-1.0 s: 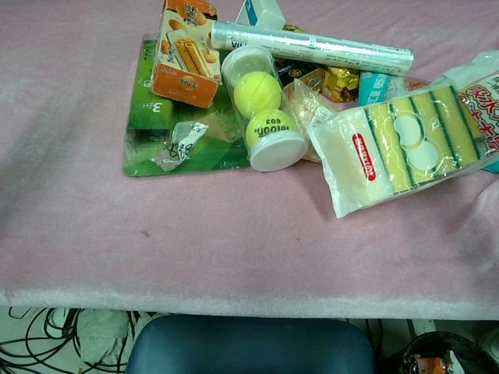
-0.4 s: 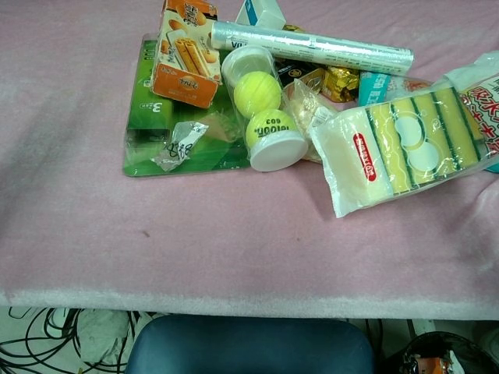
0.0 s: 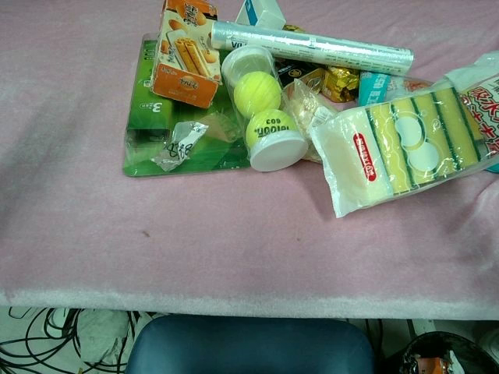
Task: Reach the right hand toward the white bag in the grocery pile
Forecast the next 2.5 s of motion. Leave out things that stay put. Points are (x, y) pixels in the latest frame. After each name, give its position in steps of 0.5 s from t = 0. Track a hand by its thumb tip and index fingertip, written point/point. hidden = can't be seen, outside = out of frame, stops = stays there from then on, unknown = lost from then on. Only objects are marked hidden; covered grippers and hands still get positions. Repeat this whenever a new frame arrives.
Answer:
white plastic bag of yellow-green sponges: (419, 136) (419, 136) (408, 136) (396, 125) (392, 115) (446, 37)
right robot hand, silver with black fingers: outside (492, 178)/(449, 53) (418, 177)/(381, 69) (388, 165)/(345, 66) (389, 152)/(352, 73) (460, 68)/(429, 0)

